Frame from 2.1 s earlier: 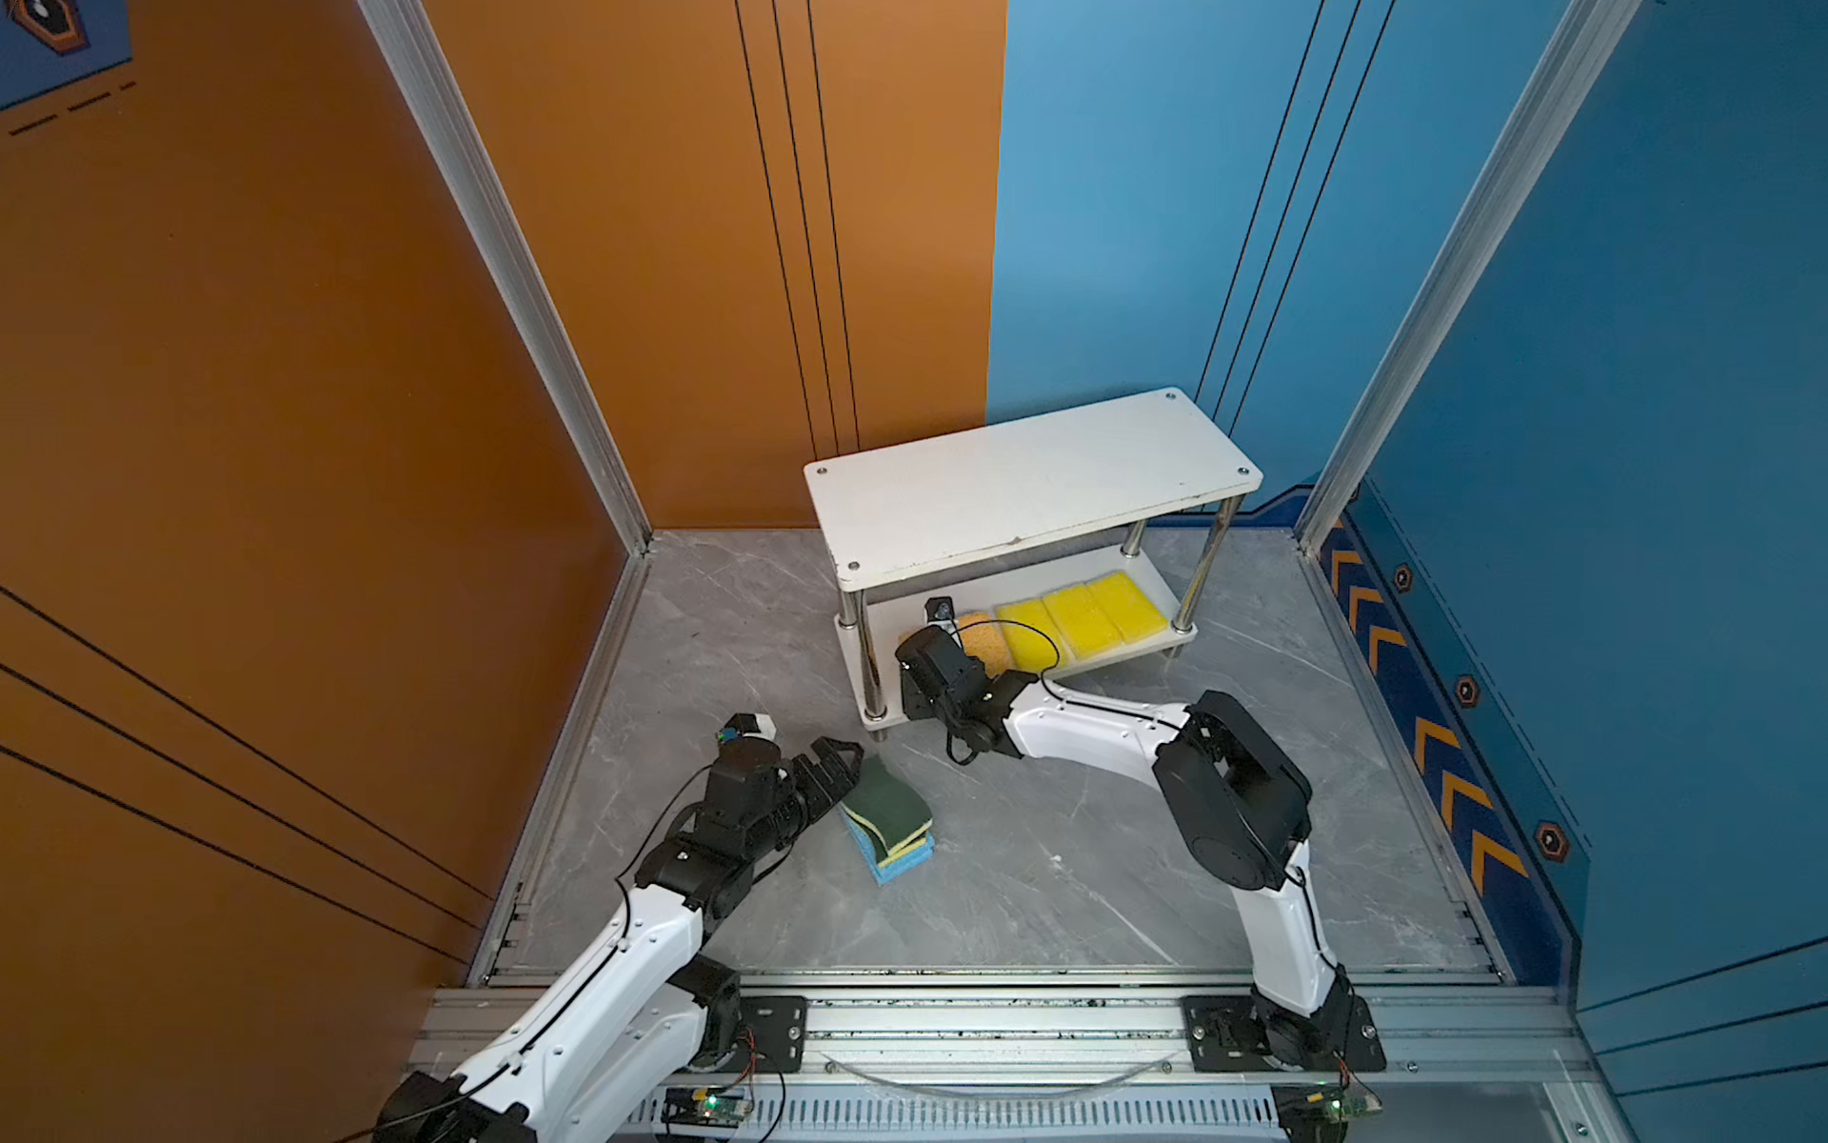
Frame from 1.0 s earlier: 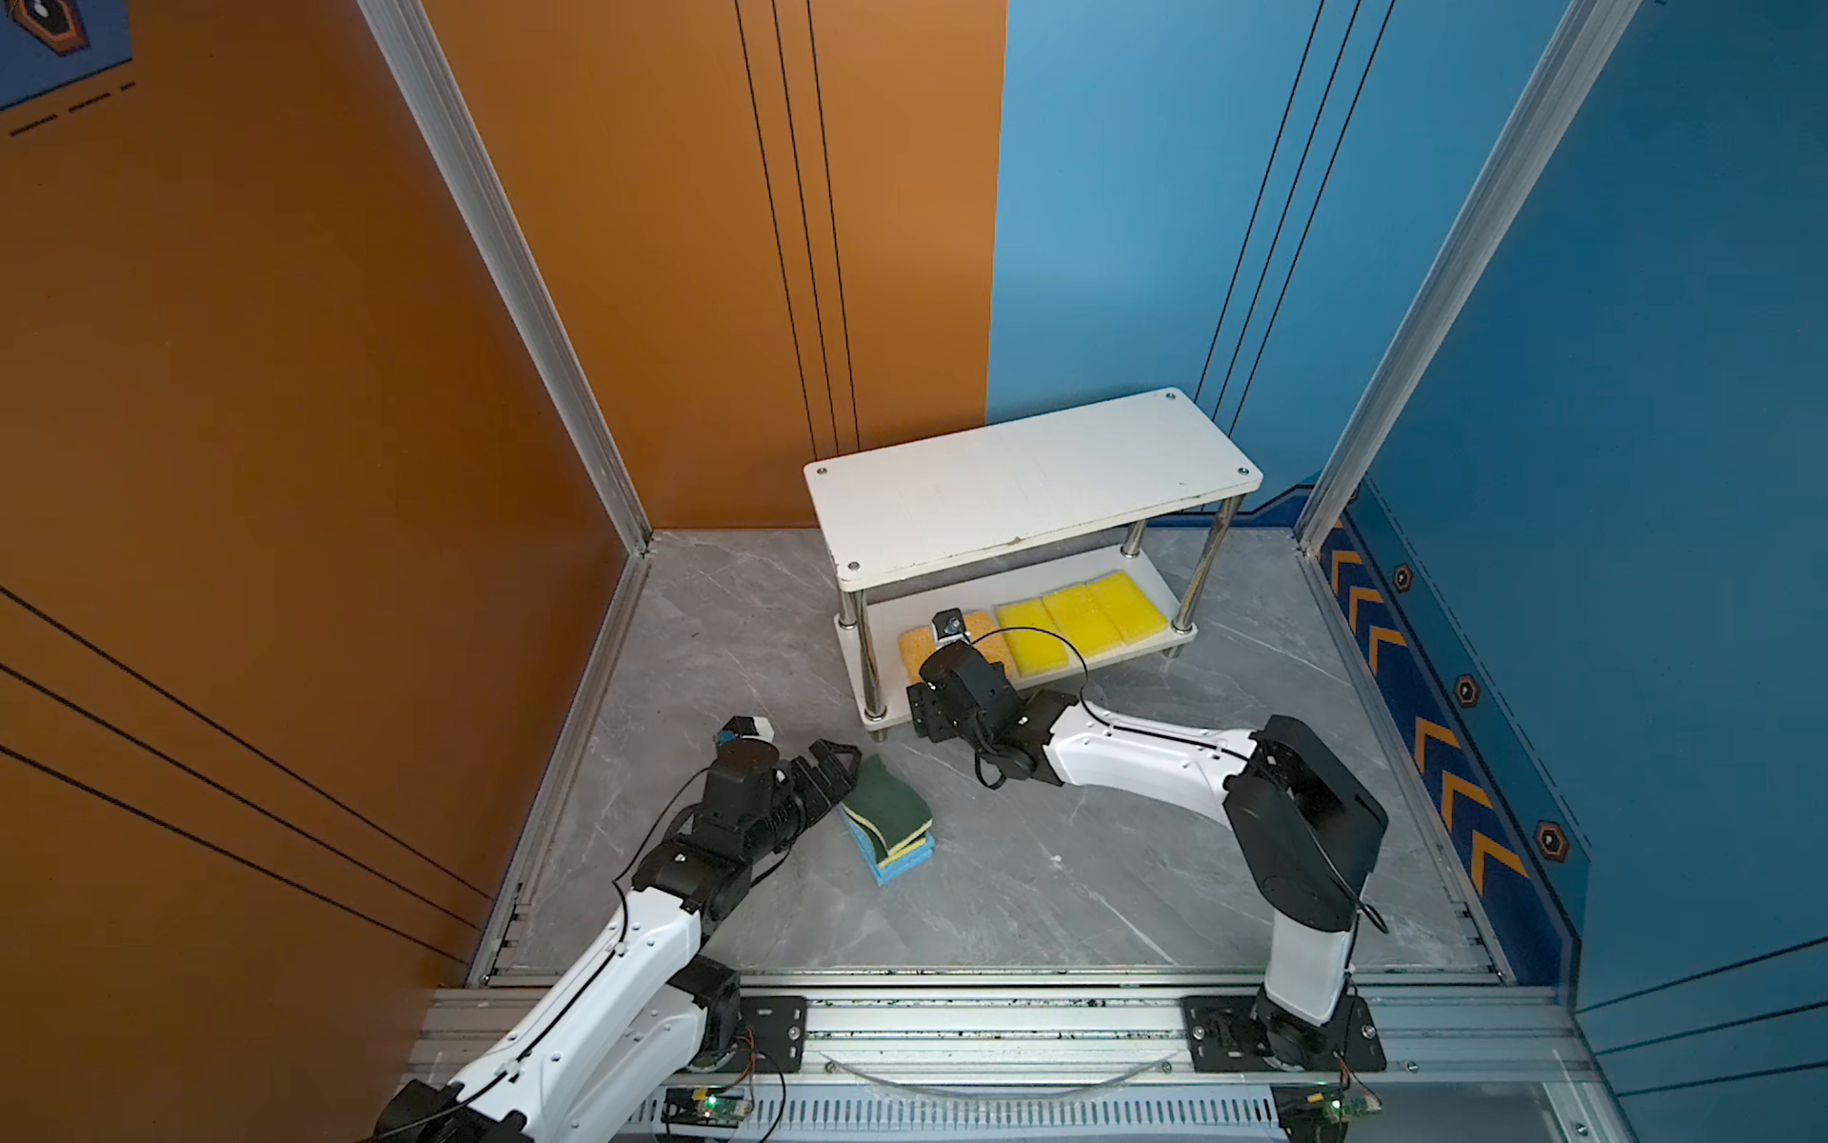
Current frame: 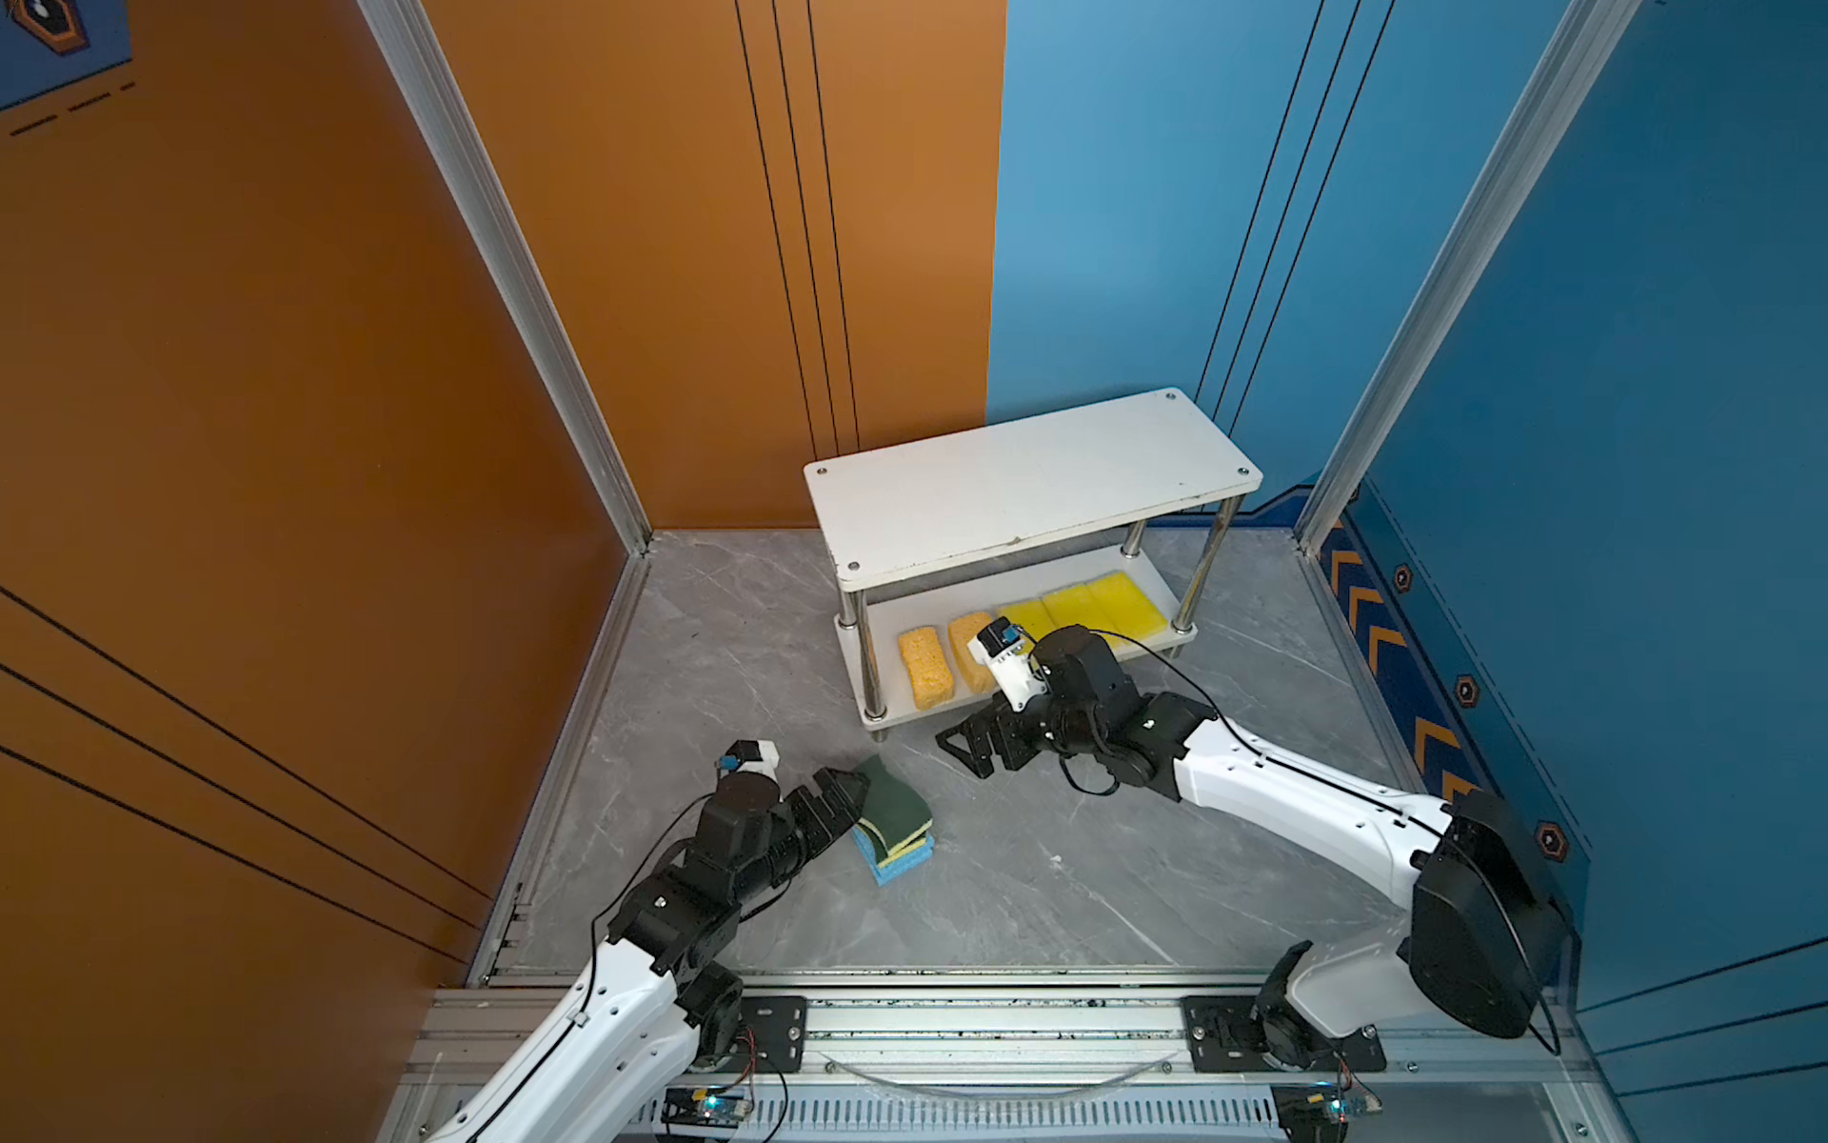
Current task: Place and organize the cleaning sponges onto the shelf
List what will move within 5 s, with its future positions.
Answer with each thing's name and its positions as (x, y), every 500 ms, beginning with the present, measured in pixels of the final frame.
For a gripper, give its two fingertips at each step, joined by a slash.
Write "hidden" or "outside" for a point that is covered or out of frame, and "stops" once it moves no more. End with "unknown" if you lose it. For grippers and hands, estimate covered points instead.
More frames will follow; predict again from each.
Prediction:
green and yellow scouring sponge: (885, 806) (885, 806) (885, 806) (886, 805) (888, 803) (893, 798) (899, 795) (908, 789) (923, 780) stops
green and yellow scouring sponge: (888, 817) (888, 817) (888, 817) (889, 817) (891, 815) (893, 810) (899, 806) (905, 800) (920, 789) stops
flat blue sponge: (888, 832) (888, 832) (888, 832) (888, 831) (888, 829) (893, 824) (896, 821) (905, 812) (920, 800) stops
robot's left gripper: (827, 817)/(869, 779) (833, 843)/(872, 799) (855, 828)/(893, 787) (855, 829)/(892, 789) (855, 837)/(892, 797) (865, 829)/(901, 790) (868, 826)/(904, 788) (878, 816)/(915, 778) (892, 804)/(928, 768) (889, 795)/(924, 759) (876, 792)/(910, 757)

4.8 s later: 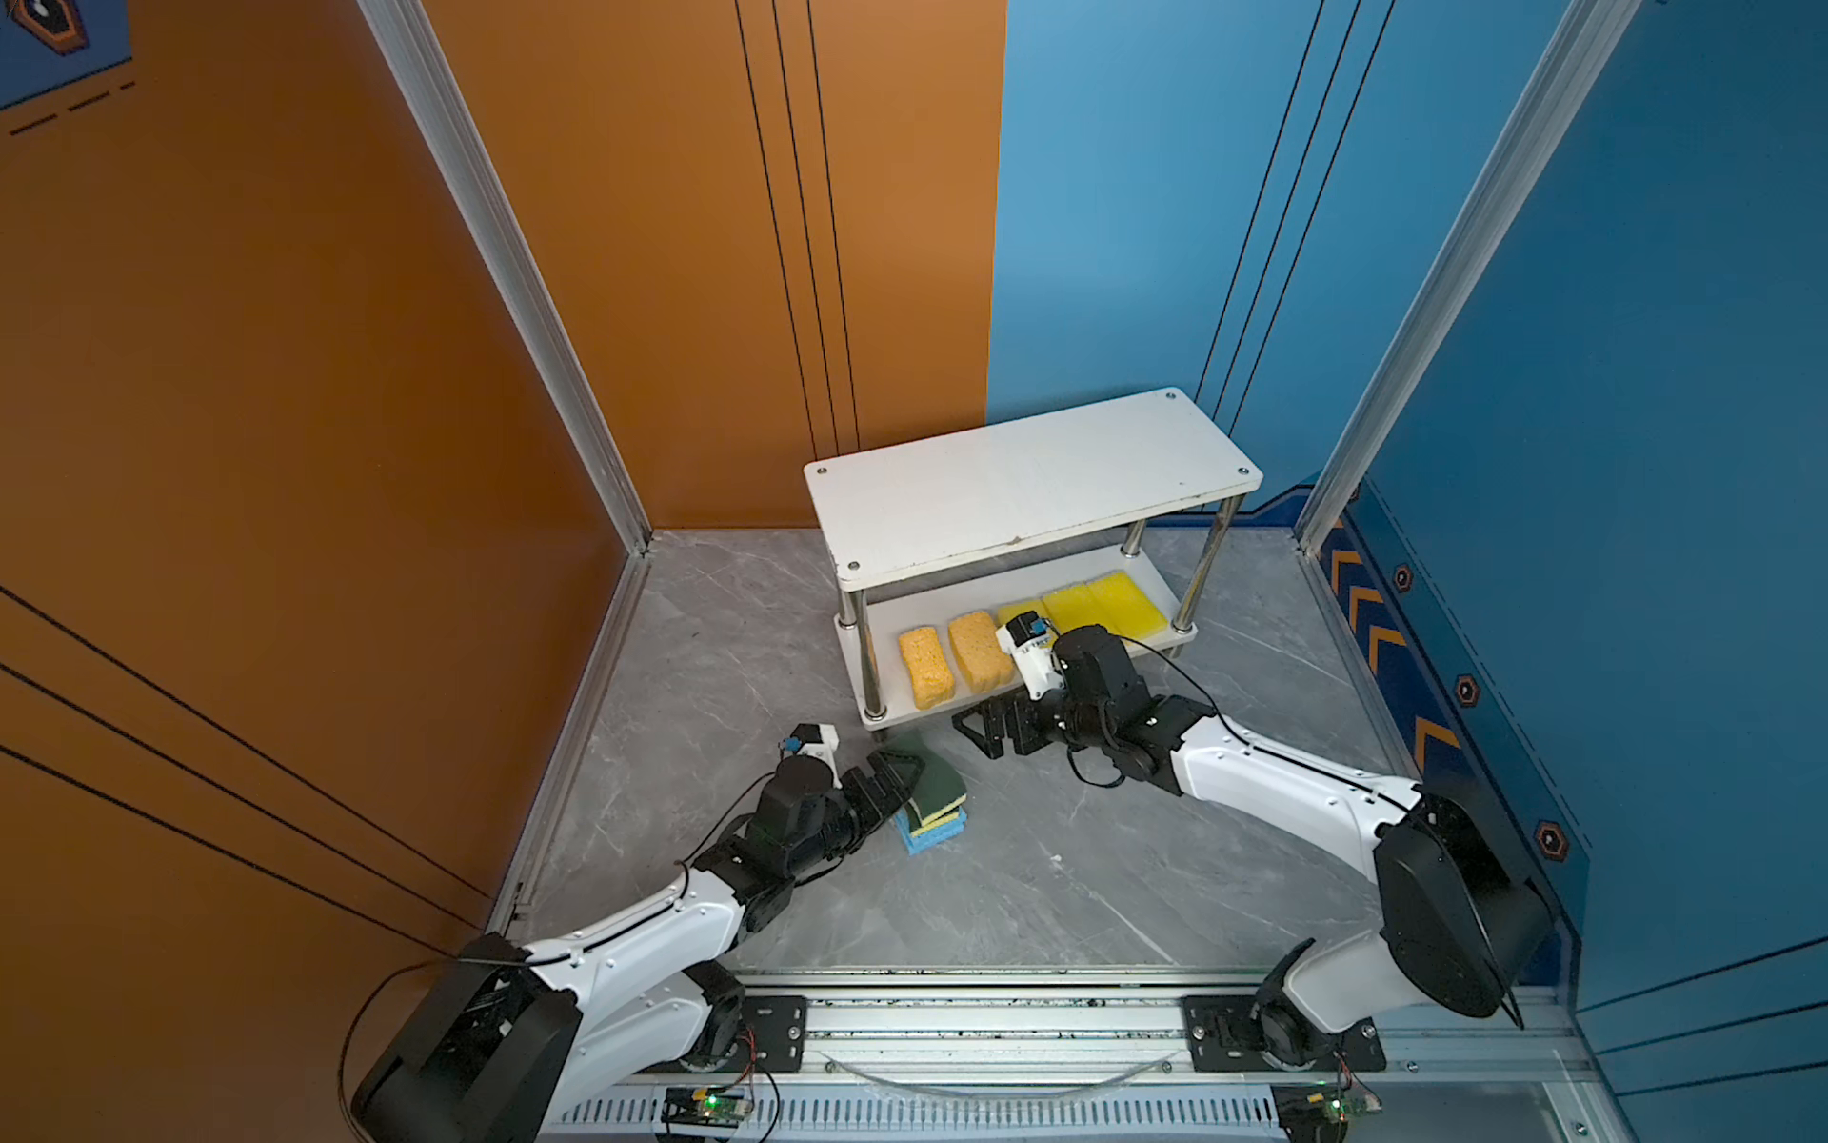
green and yellow scouring sponge: (923, 780) (920, 779) (917, 776) (917, 774) (917, 774) (917, 776) (917, 775) (918, 769) (925, 756) (950, 731) (1008, 688)
robot's left gripper: (887, 796)/(922, 761) (850, 786)/(881, 751) (825, 810)/(856, 772) (823, 818)/(854, 777) (823, 817)/(855, 776) (823, 816)/(855, 775) (824, 814)/(855, 774) (824, 814)/(856, 773) (829, 812)/(861, 772) (840, 799)/(872, 760) (845, 792)/(877, 754)
robot's right gripper: (958, 720)/(1010, 697) (924, 779)/(976, 743) (919, 798)/(973, 758) (912, 799)/(965, 755) (907, 800)/(957, 757) (910, 799)/(954, 761) (916, 794)/(948, 766) (921, 786)/(950, 762) (929, 776)/(957, 752) (950, 749)/(979, 726) (1014, 705)/(1045, 684)

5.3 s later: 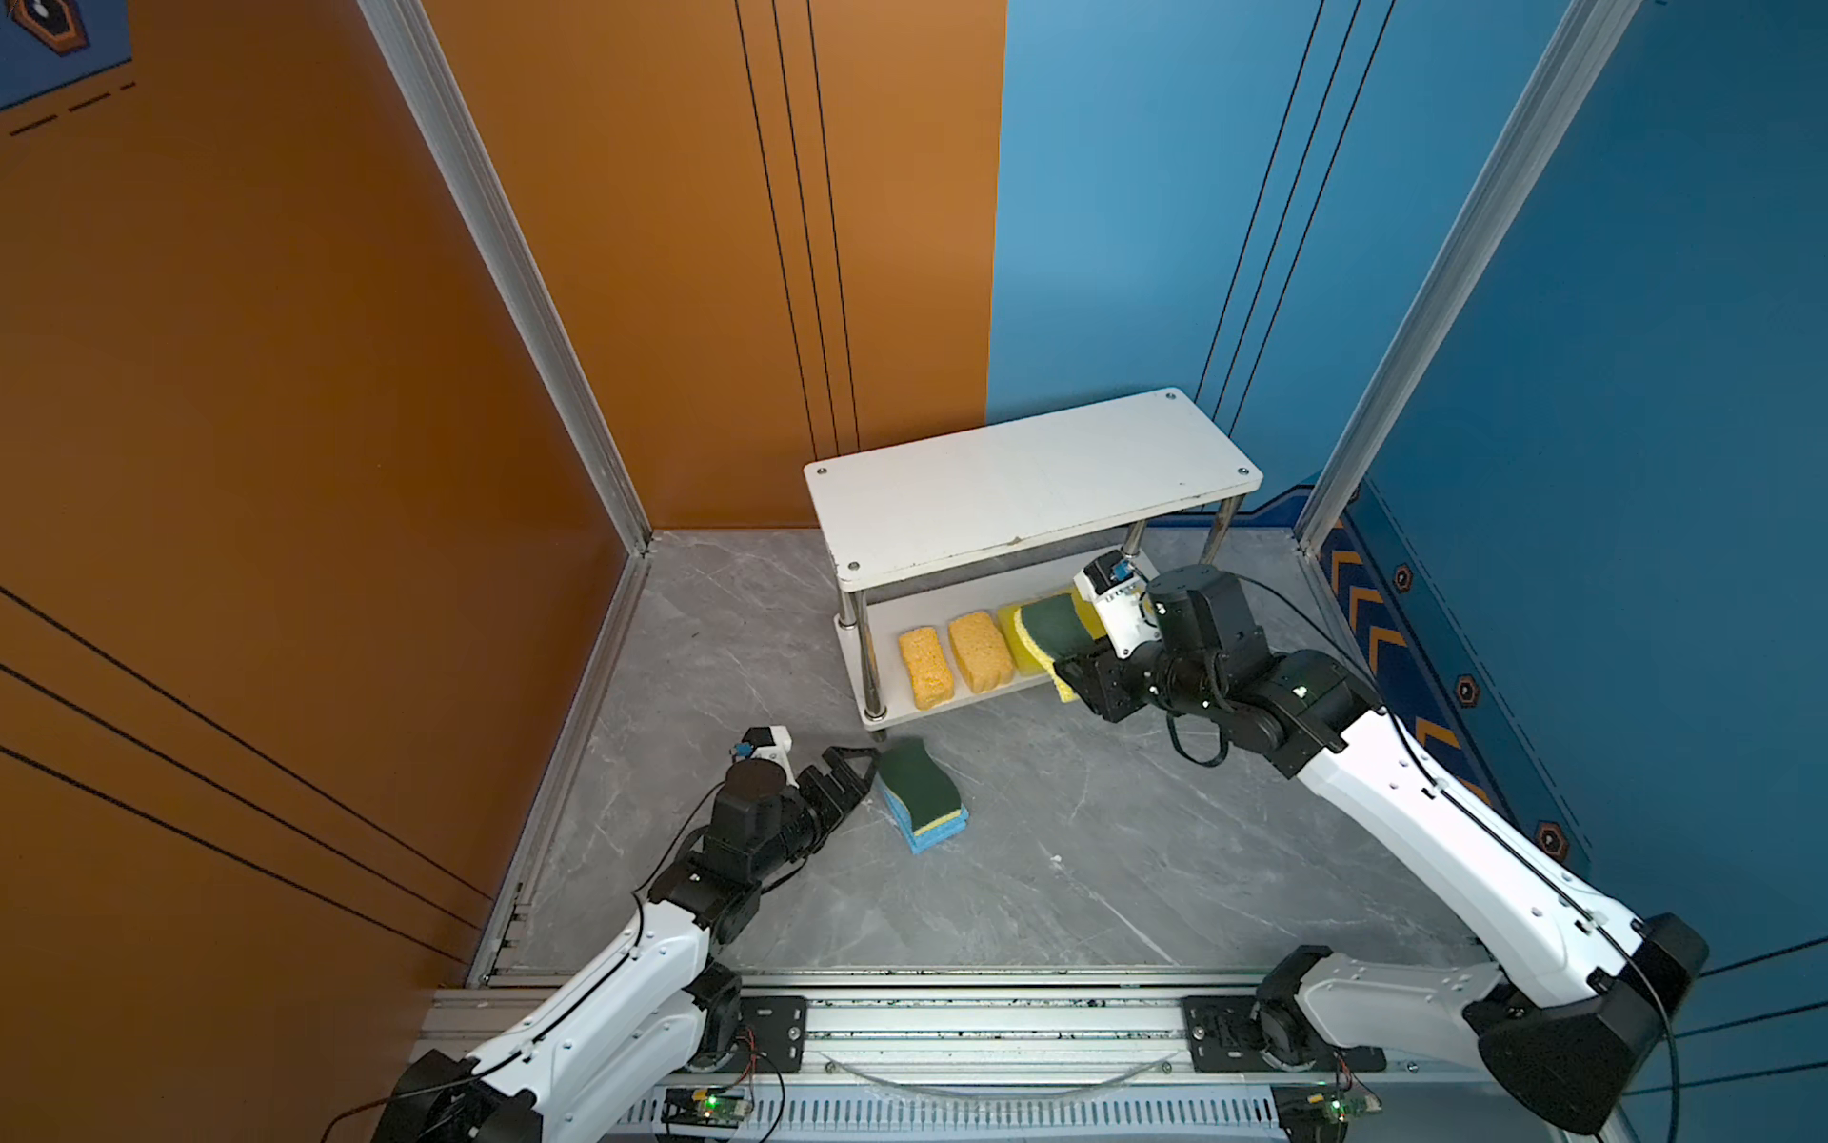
green and yellow scouring sponge: (1060, 643) (1113, 574) (1166, 506) (1220, 437) (1199, 422) (1169, 430) (1167, 434) (1176, 435) (1189, 439) (1175, 442) (1171, 443)
robot's right gripper: (1059, 666)/(1091, 649) (1132, 575)/(1170, 561) (1173, 517)/(1213, 506) (1213, 457)/(1253, 449) (1193, 434)/(1230, 426) (1159, 445)/(1194, 436) (1166, 447)/(1201, 437) (1169, 449)/(1206, 438) (1187, 453)/(1224, 443) (1164, 457)/(1202, 445) (1160, 459)/(1204, 447)

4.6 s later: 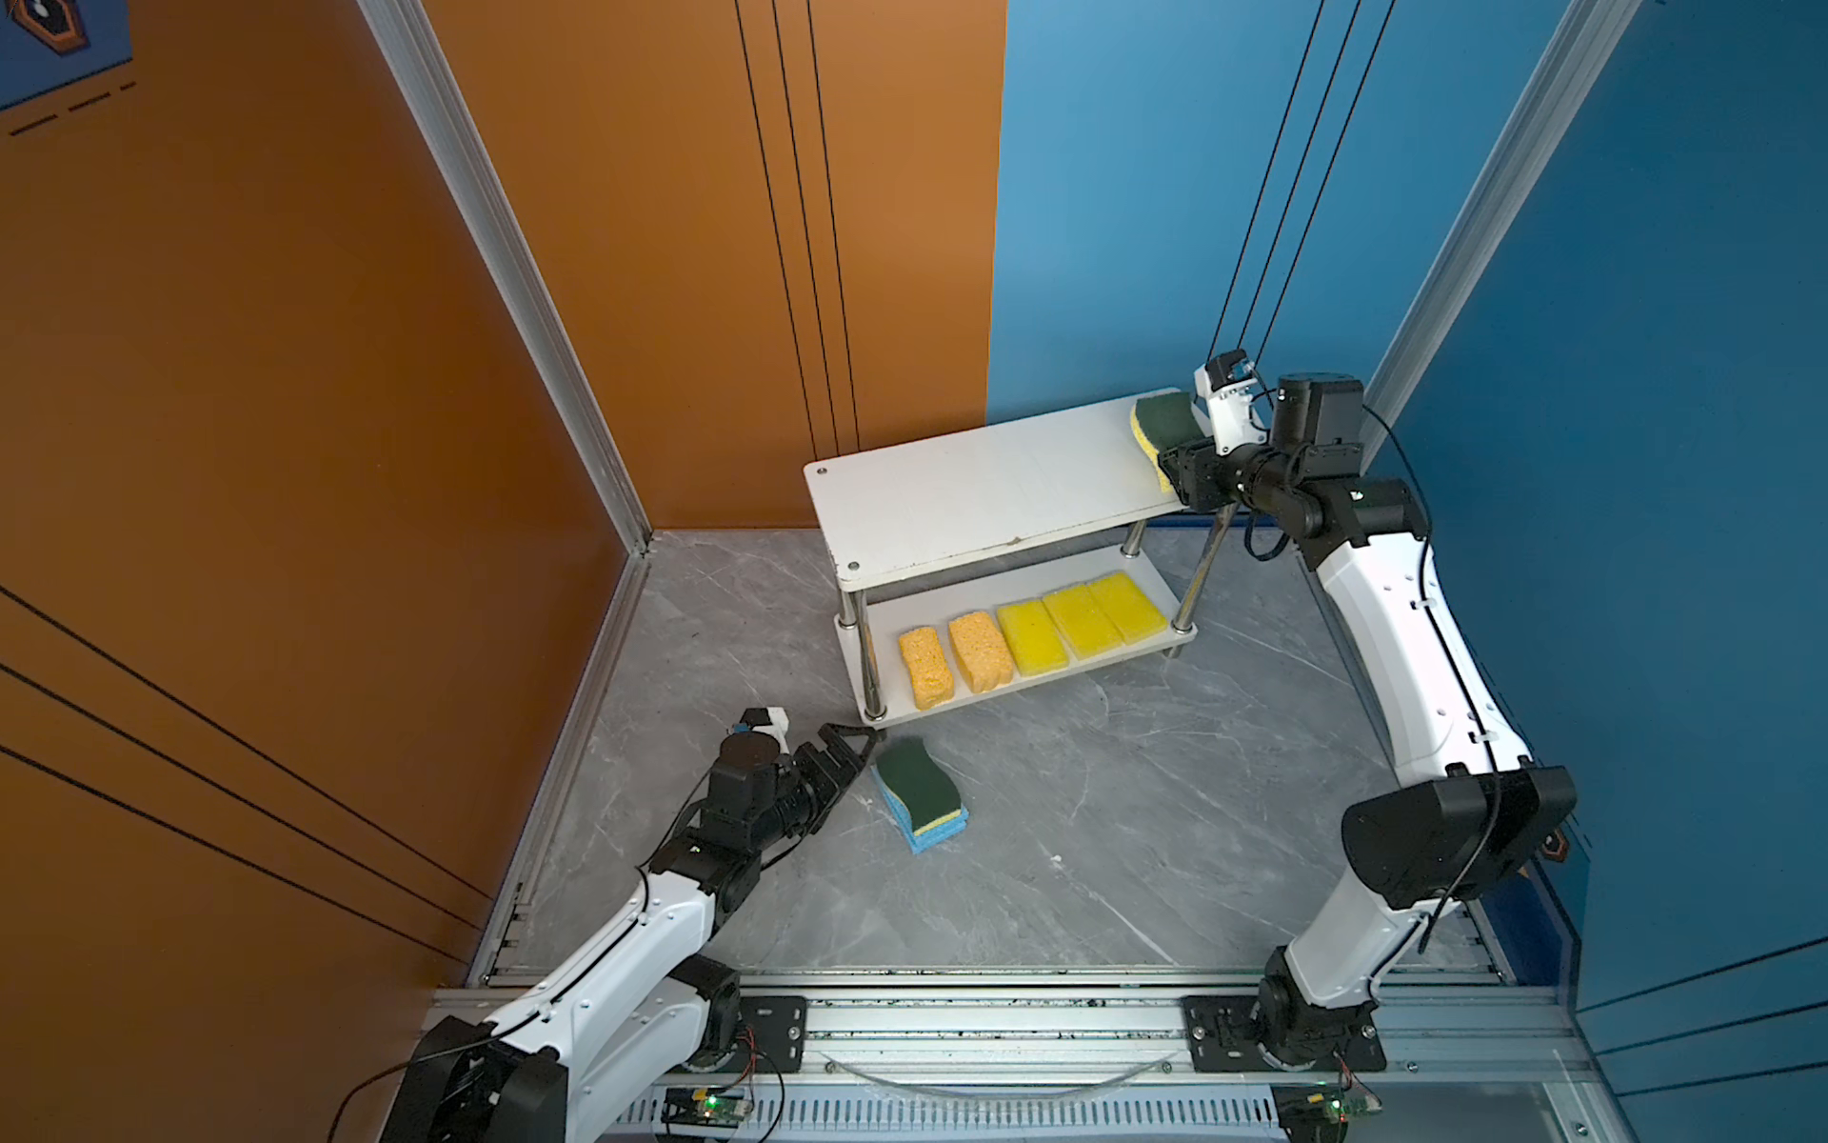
robot's right gripper: (1163, 458)/(1202, 446) (1159, 460)/(1205, 447) (1151, 465)/(1213, 448) (1148, 465)/(1222, 447) (1146, 465)/(1220, 446) (1144, 452)/(1221, 431) (1113, 492)/(1190, 461) (1062, 597)/(1130, 558) (1004, 701)/(1061, 656) (973, 741)/(1025, 698) (940, 774)/(993, 733)

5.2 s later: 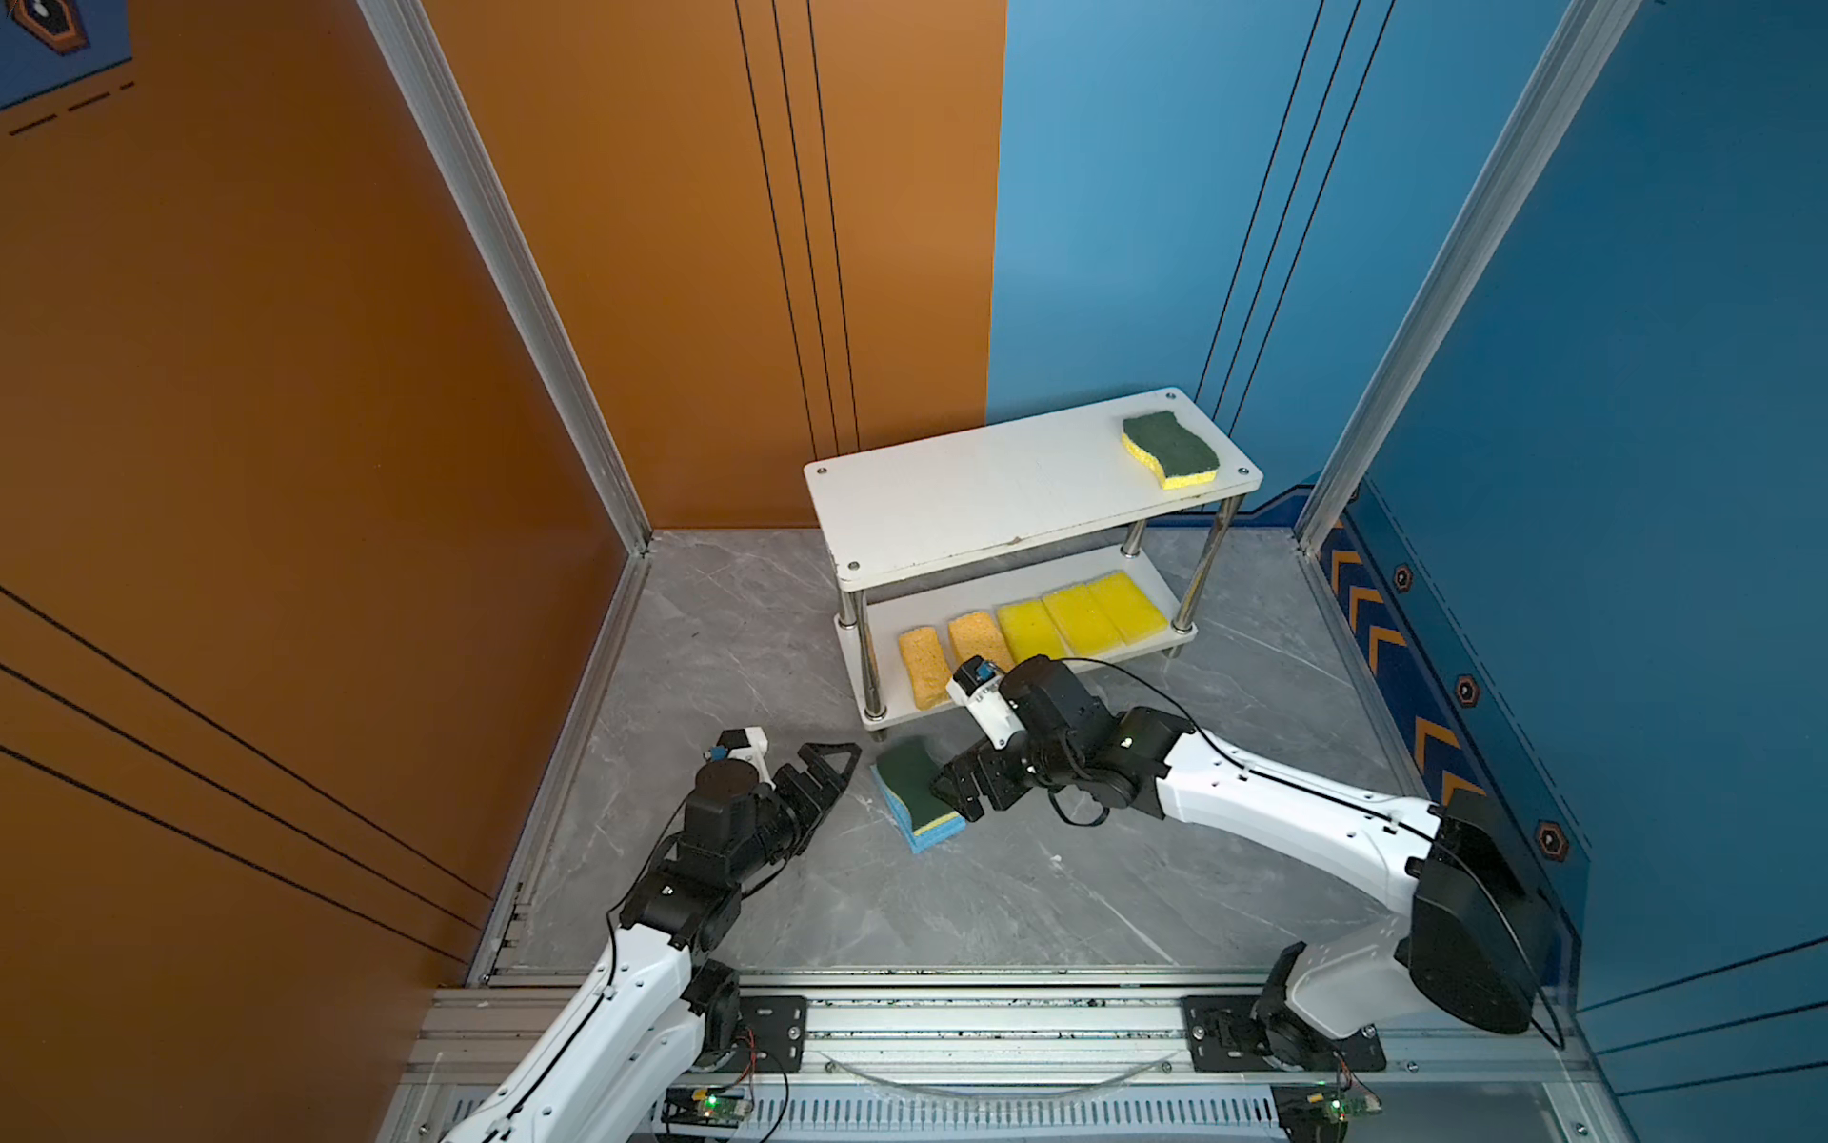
green and yellow scouring sponge: (920, 789) (920, 789) (920, 789) (919, 788) (918, 786) (919, 784) (926, 776) (942, 742) (984, 682) (1043, 600) (1103, 514)
robot's right gripper: (933, 786)/(987, 746) (909, 816)/(962, 773) (903, 811)/(953, 772) (904, 811)/(947, 777) (909, 808)/(943, 780) (912, 803)/(941, 781) (924, 799)/(950, 778) (941, 761)/(967, 737) (983, 714)/(1009, 687) (1057, 618)/(1090, 594) (1127, 518)/(1164, 500)

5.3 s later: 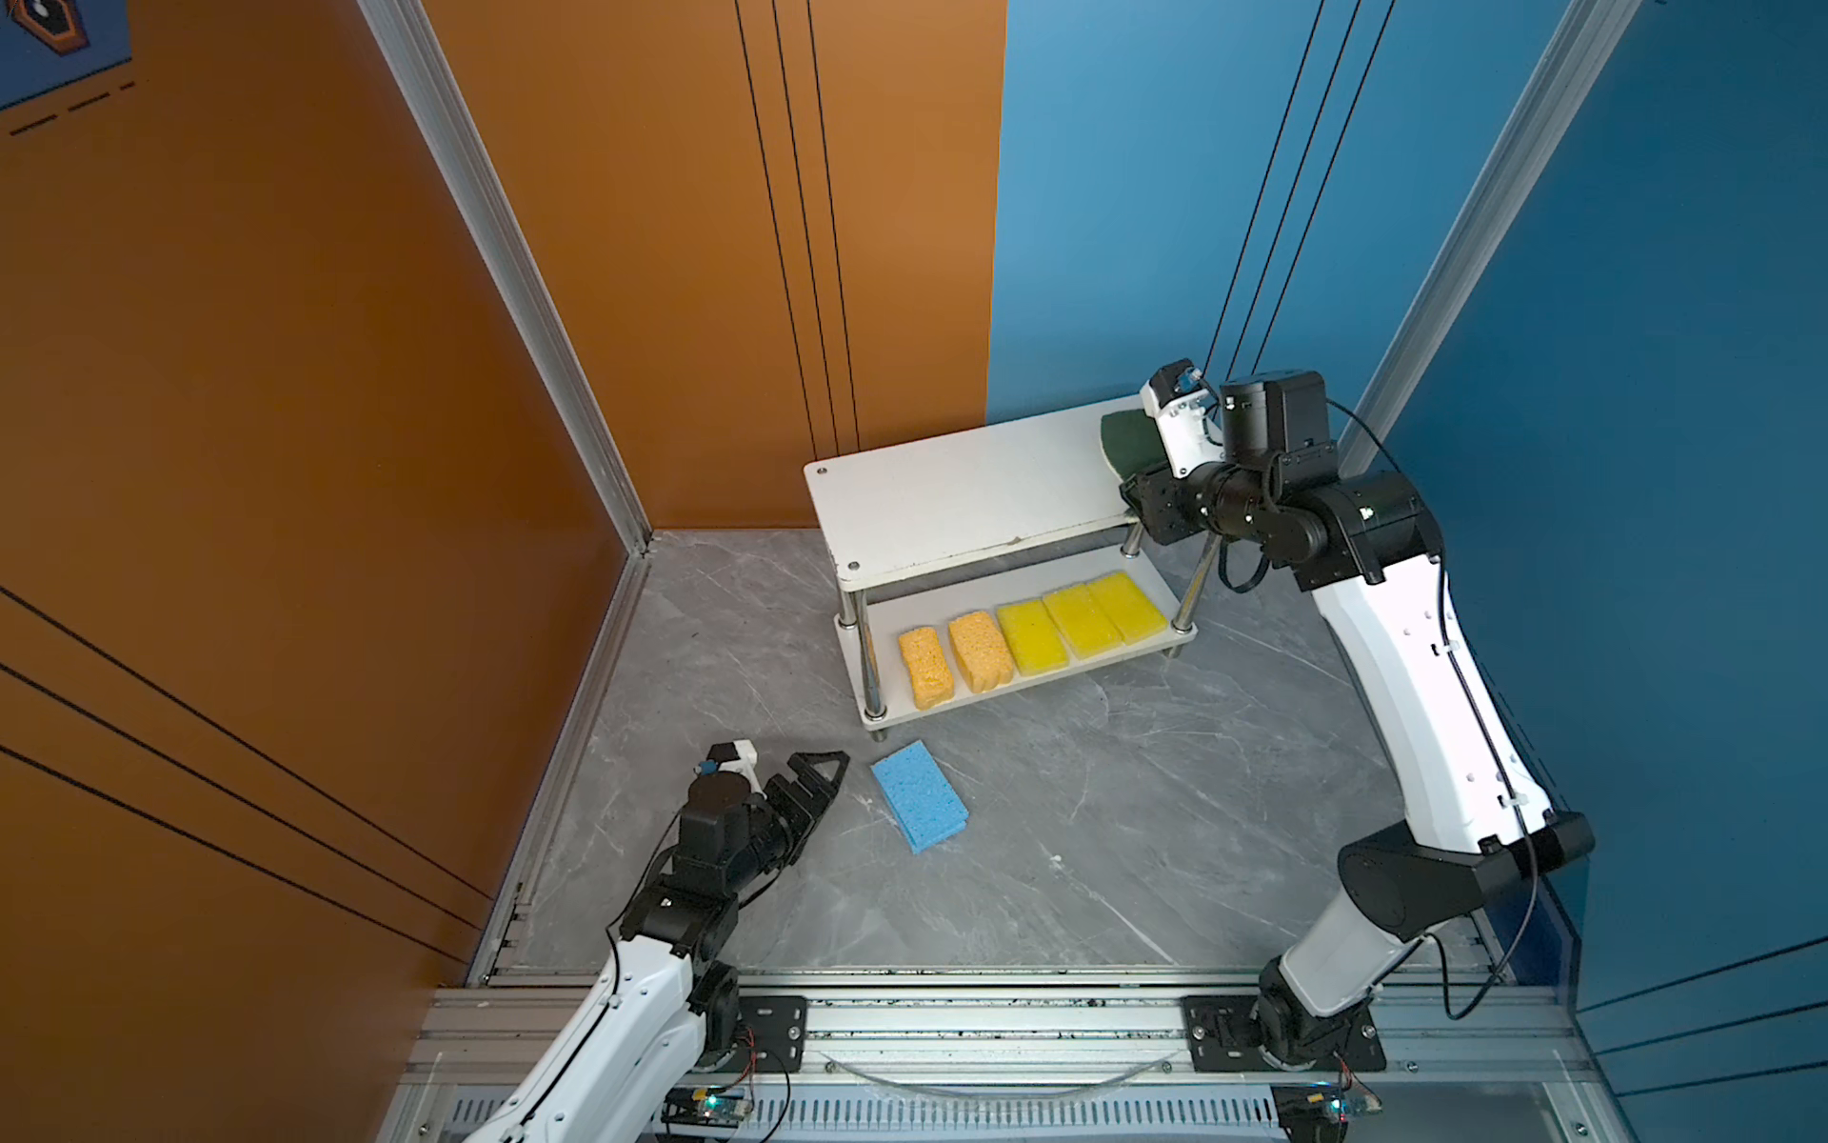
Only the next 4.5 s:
green and yellow scouring sponge: (1140, 463) (1123, 454) (1115, 454) (1113, 454) stops
robot's right gripper: (1128, 488)/(1164, 474) (1112, 476)/(1145, 464) (1105, 476)/(1139, 464) (1100, 475)/(1133, 463) (1099, 476)/(1133, 463) (1095, 477)/(1131, 463) (1092, 479)/(1131, 461) stops

